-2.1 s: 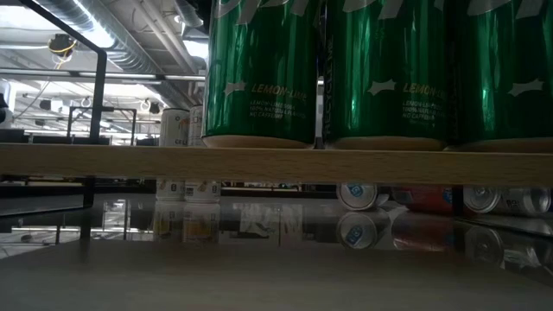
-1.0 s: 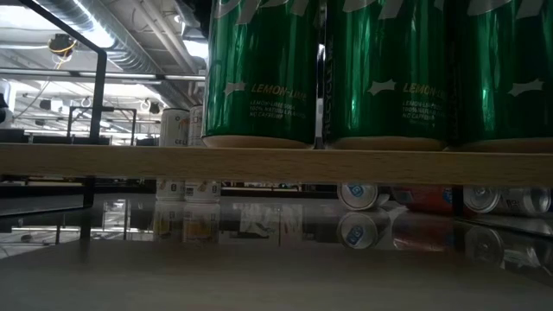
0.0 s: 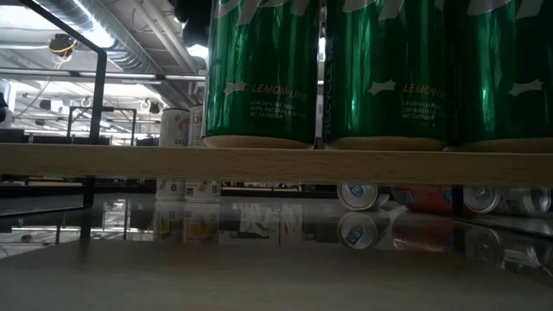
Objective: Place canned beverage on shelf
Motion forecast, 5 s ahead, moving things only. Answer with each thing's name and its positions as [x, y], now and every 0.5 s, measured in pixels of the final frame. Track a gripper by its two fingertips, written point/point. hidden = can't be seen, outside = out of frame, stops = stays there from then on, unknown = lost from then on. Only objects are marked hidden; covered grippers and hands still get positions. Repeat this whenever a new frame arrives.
blue and silver Red Bull can: hidden [204, 76] [183, 78] [162, 66] [125, 59] [76, 42] [42, 26] [21, 29] [13, 37] [26, 40] [32, 41]
wooden shelf with black frame: [285, 162] [285, 162] [285, 162] [285, 162] [285, 162] [285, 162] [285, 162] [280, 162] [268, 162] stops
black robot gripper: [230, 47]/[218, 48] [205, 56]/[193, 57] [184, 57]/[174, 59] [162, 43]/[159, 48] [125, 29]/[131, 36] outside outside outside outside outside outside

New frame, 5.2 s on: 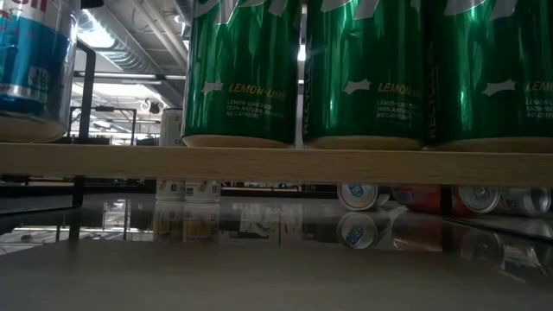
blue and silver Red Bull can: [32, 41] [29, 41] [29, 62] [26, 62] [23, 62] [23, 62] [23, 62] [23, 62] [17, 63] [2, 64] [0, 61]
black robot gripper: outside outside outside outside outside outside outside [50, 12]/[41, 21] [40, 17]/[31, 26] [22, 17]/[13, 26] [5, 14]/[2, 22]

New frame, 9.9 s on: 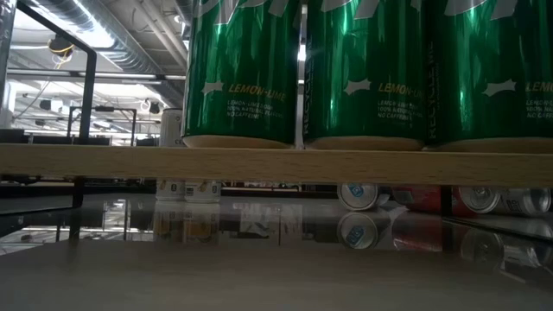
blue and silver Red Bull can: hidden hidden hidden hidden hidden hidden hidden hidden hidden [51, 62] [123, 76]
black robot gripper: outside outside outside outside outside outside outside outside outside [50, 29]/[38, 35] [124, 48]/[109, 50]

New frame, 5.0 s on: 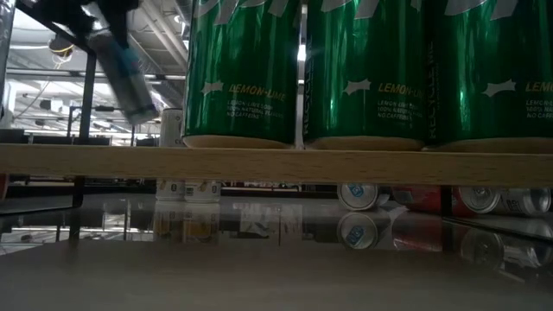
blue and silver Red Bull can: [123, 76] [137, 75] [134, 76] [131, 77] [129, 79] [129, 84] [127, 87] [119, 89] [118, 91] [120, 91] [122, 91]
black robot gripper: [124, 48]/[109, 50] [133, 41]/[123, 46] [129, 40]/[121, 45] [124, 38]/[120, 43] [121, 38]/[119, 43] [123, 44]/[120, 49] [124, 47]/[120, 52] [124, 44]/[120, 51] [131, 38]/[121, 47] [144, 30]/[126, 40] [158, 22]/[130, 33]

